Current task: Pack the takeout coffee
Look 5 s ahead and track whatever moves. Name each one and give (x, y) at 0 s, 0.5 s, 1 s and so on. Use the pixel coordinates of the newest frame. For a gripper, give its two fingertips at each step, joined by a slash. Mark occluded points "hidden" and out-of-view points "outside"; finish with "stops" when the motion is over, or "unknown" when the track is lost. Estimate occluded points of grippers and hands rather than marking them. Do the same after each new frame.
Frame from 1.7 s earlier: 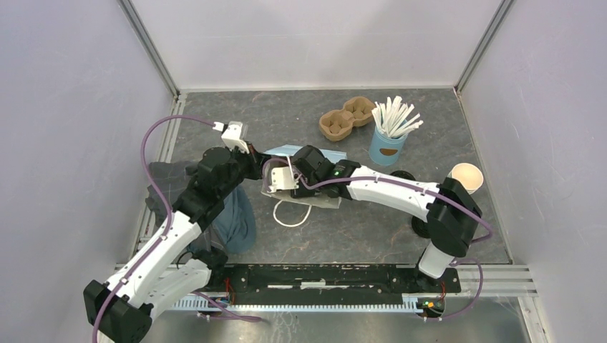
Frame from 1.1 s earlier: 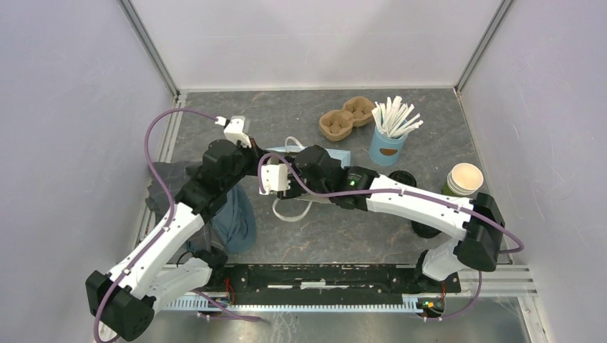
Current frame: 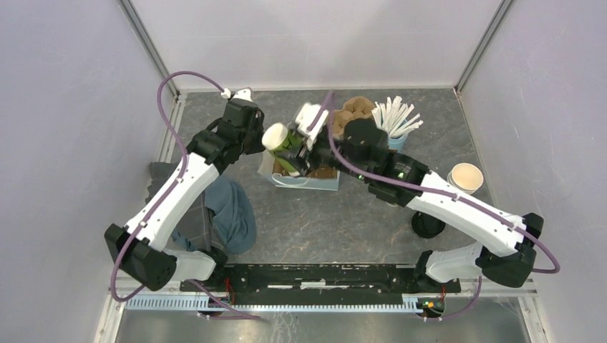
light blue paper bag: (300, 166) (298, 149) stops
green coffee cup with black lid: (285, 149) (322, 136) (322, 161) (316, 174) (313, 176) (314, 176) (315, 178) (306, 167) (299, 135) (293, 112) (291, 111)
robot's left gripper: (265, 141)/(265, 141) (255, 140)/(277, 135) (273, 144)/(294, 140) (297, 162)/(311, 153) (297, 161)/(312, 151) (293, 156)/(311, 148) (297, 163)/(318, 160) (298, 160)/(312, 155) (281, 130)/(284, 118) (278, 111)/(270, 98) (277, 110)/(267, 98)
robot's right gripper: (279, 149)/(290, 130) (318, 125)/(332, 109) (317, 168)/(325, 150) (309, 172)/(315, 153) (309, 172)/(314, 154) (309, 173)/(314, 156) (308, 174)/(314, 156) (309, 174)/(321, 147) (361, 108)/(377, 98) (337, 119)/(336, 113) (322, 109)/(324, 105)

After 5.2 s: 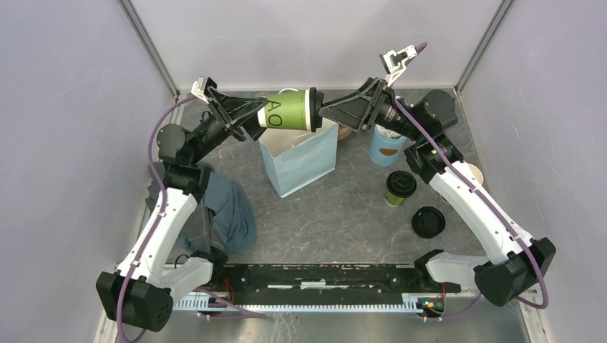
light blue paper bag: (298, 148) (298, 148) (298, 148) (298, 148) (298, 148) (299, 153) (299, 159) (299, 162) (297, 163) (296, 166) (295, 169)
green coffee cup with black lid: (290, 111) (289, 110) (288, 109) (327, 100) (365, 99) (342, 119) (317, 140) (299, 162) hidden hidden hidden
robot's left gripper: (276, 111)/(267, 99) (276, 111)/(267, 99) (276, 111)/(266, 98) (256, 132)/(261, 108) (251, 154)/(273, 138) (269, 145)/(269, 145) (264, 154)/(264, 154) (263, 157)/(263, 157) (262, 157)/(262, 157) (260, 164)/(260, 164) (258, 168)/(258, 168)
robot's right gripper: (320, 110)/(322, 105) (316, 109)/(318, 106) (314, 108)/(317, 106) (345, 100)/(355, 98) (374, 104)/(394, 94) (364, 115)/(383, 99) (327, 147)/(336, 123) (306, 173)/(310, 147) (307, 181)/(309, 155) (304, 184)/(303, 160) (303, 179)/(303, 157)

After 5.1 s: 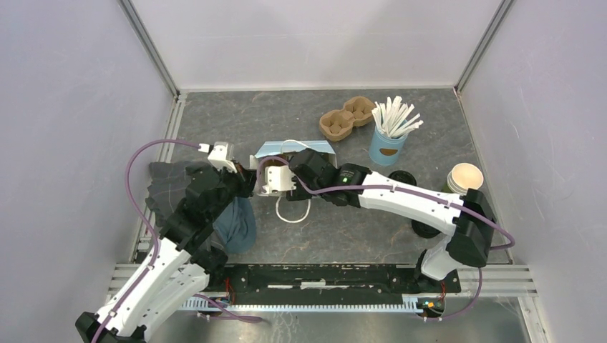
light blue paper bag: (295, 170) (297, 171) (300, 171) (299, 171) (302, 170) (306, 170) (306, 178) (305, 183) (304, 185) (302, 185) (296, 179)
brown cardboard cup carrier: (296, 171) (298, 171) (300, 171) (300, 171) (302, 171) (305, 172) (304, 179) (303, 183) (303, 184) (301, 184) (296, 183)
robot's left gripper: (258, 170)/(258, 170) (264, 176)/(264, 176) (265, 178)/(265, 178) (265, 179)/(265, 179) (267, 177)/(267, 177) (274, 175)/(274, 175) (279, 187)/(279, 187) (277, 190)/(277, 190) (276, 197)/(276, 197) (276, 193)/(276, 193) (262, 172)/(262, 172)
robot's right gripper: (308, 181)/(309, 159) (313, 175)/(313, 154) (311, 175)/(308, 154) (312, 172)/(310, 151) (310, 167)/(310, 147) (314, 175)/(315, 154) (317, 184)/(319, 163) (315, 185)/(316, 164) (316, 186)/(320, 165) (312, 185)/(315, 164) (306, 192)/(310, 172)

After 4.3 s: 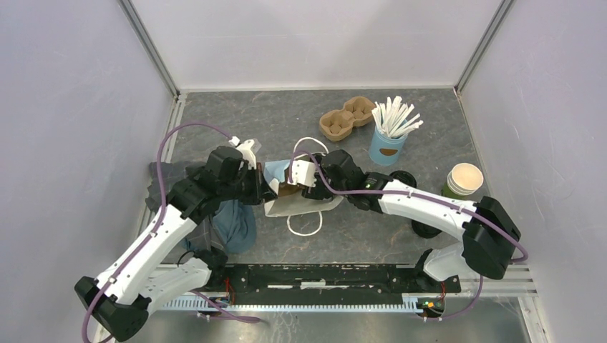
light blue paper bag: (303, 187) (298, 181) (293, 175) (289, 171) (290, 171) (290, 171) (292, 171) (293, 170) stops
brown cardboard cup carrier: (303, 185) (297, 183) (292, 182) (289, 181) (290, 181) (290, 181) hidden hidden hidden hidden hidden
robot's left gripper: (276, 196)/(276, 196) (271, 174)/(271, 174) (258, 171)/(258, 171) (255, 166)/(255, 166) (257, 166)/(257, 166) (260, 167)/(260, 167) (259, 167)/(261, 167) (254, 171)/(267, 163) (263, 176)/(270, 170) (260, 177)/(268, 169) (245, 134)/(250, 130)
robot's right gripper: (316, 186)/(320, 165) (308, 187)/(312, 167) (301, 189)/(306, 170) (299, 186)/(305, 167) (300, 189)/(310, 165) (291, 174)/(305, 151) (293, 141)/(315, 116) (351, 161)/(378, 148) (342, 205)/(365, 197) (335, 181)/(359, 178) (340, 177)/(364, 174)

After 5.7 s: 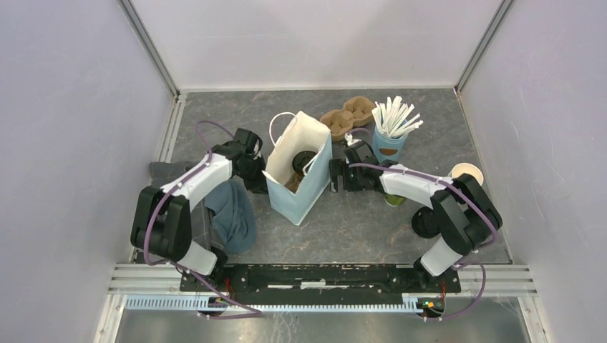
light blue paper bag: (299, 169) (300, 170) (300, 169) (301, 168) (304, 167) (324, 158) stops
robot's left gripper: (271, 192)/(273, 191) (282, 211)/(283, 210) (281, 206)/(287, 204) (269, 208)/(272, 206) (300, 213)/(300, 213) (341, 215)/(341, 215) (289, 198)/(302, 185) (253, 110)/(274, 101) (260, 116)/(279, 108) stops
robot's right gripper: (332, 188)/(355, 186) (322, 178)/(343, 173) (324, 168)/(345, 161) (349, 170)/(373, 160) (374, 144)/(404, 134) (388, 160)/(419, 151) (386, 163)/(416, 152) (397, 169)/(427, 164) (393, 182)/(417, 178) stops

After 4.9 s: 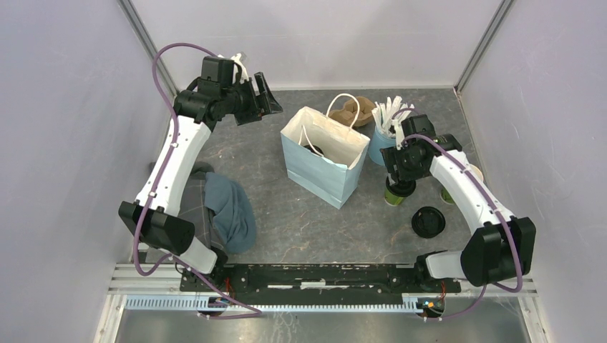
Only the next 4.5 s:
light blue paper bag: (325, 157) (325, 157) (325, 157) (325, 158) (324, 159) (320, 163) (319, 162) (319, 160) (313, 166) (306, 175)
green coffee cup with black lid: (400, 188) (400, 188) (401, 182) (398, 148) (356, 112) (337, 117) (332, 125) (327, 133) hidden hidden
robot's left gripper: (262, 117)/(281, 109) (263, 117)/(281, 109) (273, 107)/(291, 101) (291, 116)/(301, 116) (293, 121)/(293, 121) (282, 131)/(286, 131) (285, 129)/(291, 129) (285, 126)/(285, 126) (277, 131)/(277, 131) (272, 140)/(272, 140)
robot's right gripper: (391, 183)/(413, 178) (391, 184)/(412, 179) (393, 180)/(414, 175) (405, 145)/(429, 139) (368, 117)/(386, 102) (342, 125)/(358, 108) (347, 119)/(366, 101) (335, 139)/(347, 117) (318, 161)/(325, 136) (313, 184)/(317, 159)

